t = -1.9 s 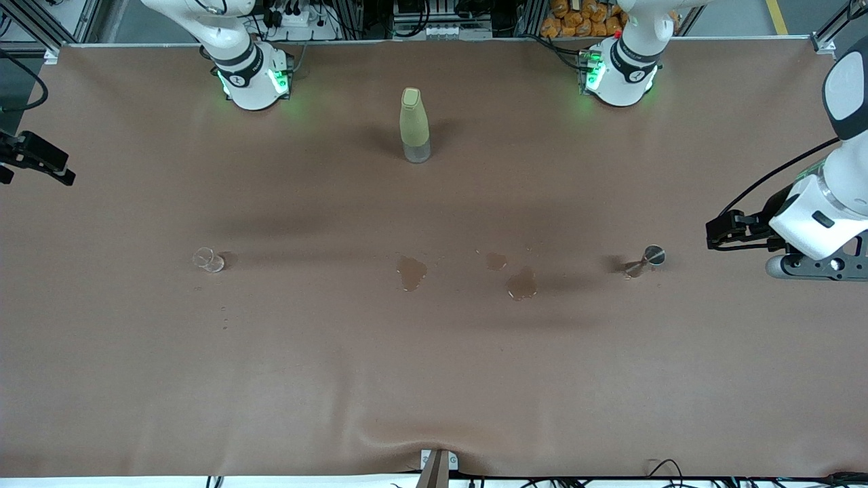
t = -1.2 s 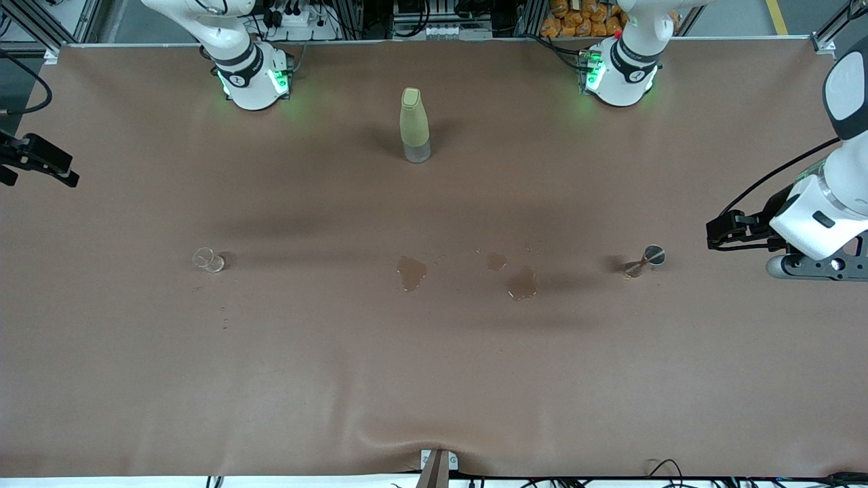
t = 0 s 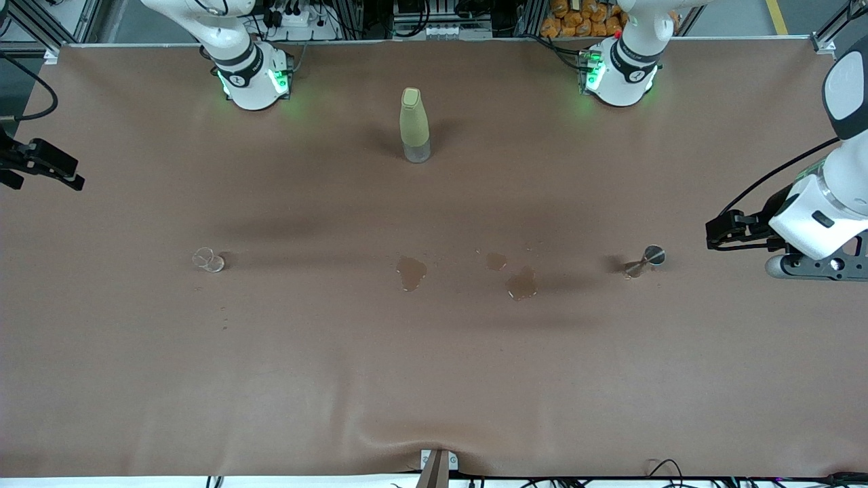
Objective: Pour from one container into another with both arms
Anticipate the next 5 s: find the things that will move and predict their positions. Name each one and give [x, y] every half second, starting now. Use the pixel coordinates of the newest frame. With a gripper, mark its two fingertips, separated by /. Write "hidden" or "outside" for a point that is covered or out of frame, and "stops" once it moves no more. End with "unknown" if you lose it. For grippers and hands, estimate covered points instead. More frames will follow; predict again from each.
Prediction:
robot's left gripper: [711, 244]/[766, 246] [711, 244]/[766, 246] [716, 244]/[771, 247] [715, 244]/[770, 247] [715, 244]/[771, 247] [725, 237]/[775, 253] [736, 233]/[770, 268] [729, 239]/[741, 286] [702, 237]/[700, 279] [688, 232]/[683, 271] [673, 231]/[667, 266]
robot's right gripper: [23, 182]/[80, 184] [28, 186]/[84, 187] [30, 196]/[86, 197] [46, 225]/[98, 213] [72, 248]/[107, 221] [111, 269]/[130, 234] [148, 271]/[156, 234] [172, 276]/[179, 240] [188, 274]/[193, 239] [199, 273]/[203, 239] [204, 270]/[211, 237]

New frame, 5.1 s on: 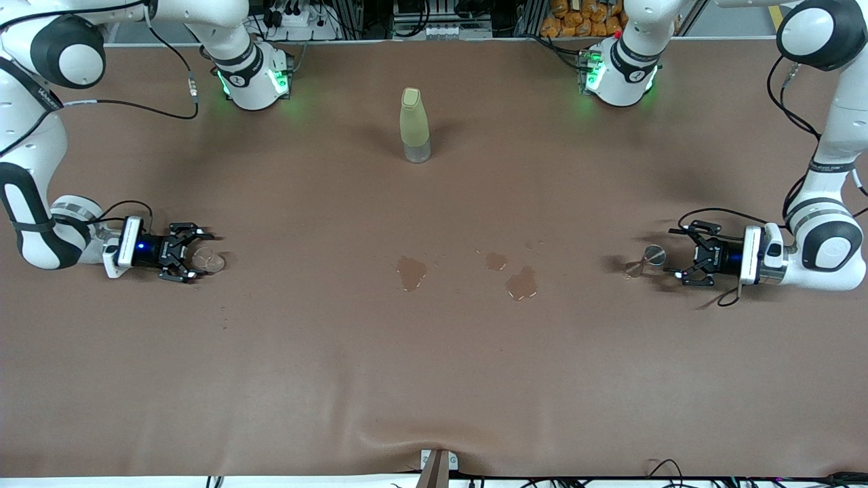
small clear glass: [208, 259] [208, 259] [208, 259] [208, 259] [208, 259] [209, 259] [225, 263] [246, 268] [267, 273] [304, 261] [341, 248]
metal jigger: [646, 262] [646, 262] [646, 262] [646, 262] [646, 262] [645, 263] [624, 263] [596, 263] [566, 263] [502, 261] [439, 259]
robot's left gripper: [669, 232]/[664, 268] [659, 241]/[657, 277] [650, 246]/[650, 282] [645, 250]/[646, 279] [641, 253]/[641, 275] [640, 257]/[640, 273] [640, 263]/[640, 271] [613, 264]/[612, 272] [558, 264]/[557, 272] [487, 267]/[486, 276] [439, 258]/[438, 266]
robot's right gripper: [205, 270]/[211, 237] [209, 272]/[217, 239] [213, 270]/[219, 238] [217, 265]/[220, 247] [218, 260]/[220, 252] [221, 260]/[221, 254] [236, 264]/[237, 257] [252, 268]/[252, 261] [287, 274]/[286, 266] [329, 265]/[329, 257] [363, 252]/[364, 244]

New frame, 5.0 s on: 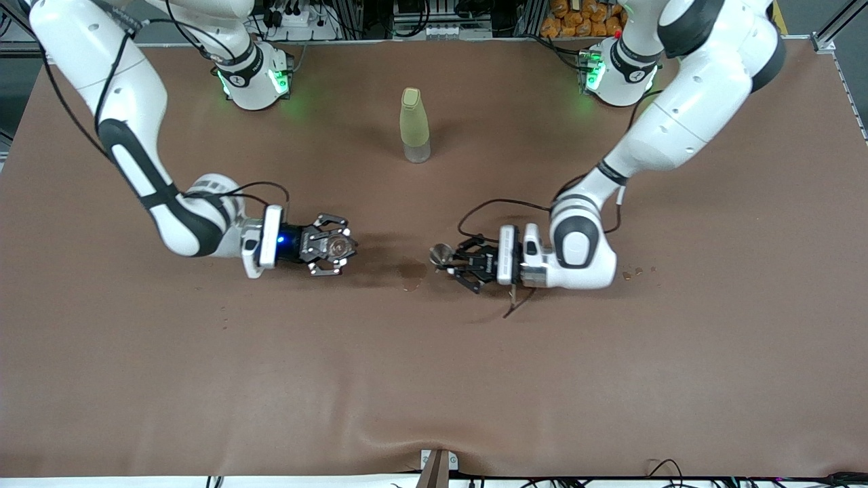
small clear glass: [340, 248] [365, 232] [390, 216] [397, 214] [402, 212] [407, 210] [408, 213] stops
metal jigger: [439, 259] [423, 255] [407, 251] stops
robot's left gripper: [439, 258]/[438, 266] [409, 249]/[408, 257] stops
robot's right gripper: [362, 252]/[363, 244] [408, 230]/[410, 222] [421, 220]/[423, 212] [422, 224]/[425, 216] [427, 221]/[429, 214] [432, 218]/[435, 211] [434, 222]/[436, 215] [435, 223]/[437, 217] stops

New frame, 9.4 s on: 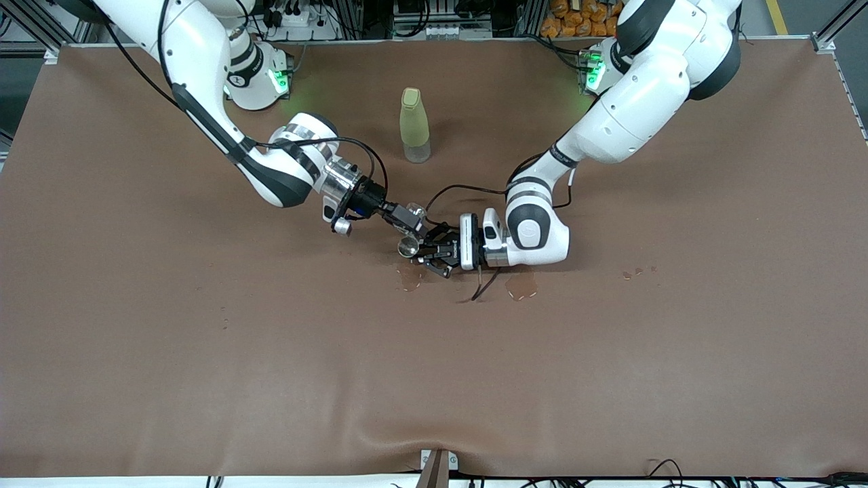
small clear glass: [411, 228] [411, 229] [411, 231] [381, 246] [335, 267] [290, 275] [246, 270] [202, 265] [177, 256] [179, 247] [188, 245]
metal jigger: [410, 252] [410, 252] [410, 252] [424, 254] [445, 256] [490, 254] [562, 247] [633, 241] [666, 240] stops
robot's left gripper: [408, 248]/[408, 256] [407, 248]/[407, 256] [406, 248]/[406, 256] [407, 248]/[407, 256] [425, 257]/[425, 265] [491, 252]/[491, 261] [587, 234]/[586, 243] [653, 231]/[654, 239] [657, 238]/[658, 246] stops
robot's right gripper: [431, 236]/[433, 236] [432, 238]/[433, 238] [432, 240]/[433, 239] [429, 244]/[431, 242] [381, 274]/[383, 270] [287, 292]/[289, 286] [214, 273]/[216, 265] [203, 270]/[205, 263] [191, 259]/[193, 252] [200, 248]/[201, 241] [208, 247]/[209, 240]

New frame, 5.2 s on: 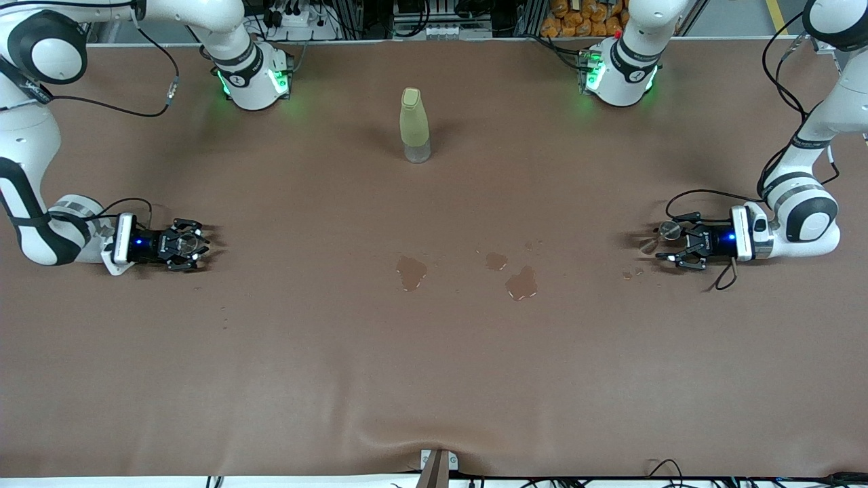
robot's left gripper: [655, 232]/[657, 254] [677, 223]/[676, 257] [718, 232]/[715, 268] [739, 235]/[737, 277] [739, 230]/[756, 271] [732, 232]/[760, 267] [705, 236]/[745, 257] [692, 238]/[737, 249] [685, 245]/[731, 245] [696, 265]/[742, 260] [719, 272]/[767, 263]
robot's right gripper: [210, 247]/[211, 240] [208, 252]/[210, 236] [201, 262]/[205, 228] [183, 268]/[188, 233] [148, 270]/[150, 229] [112, 269]/[119, 222] [108, 252]/[122, 208] [107, 227]/[141, 197] [109, 202]/[157, 189] [62, 182]/[115, 182] [41, 186]/[95, 186]

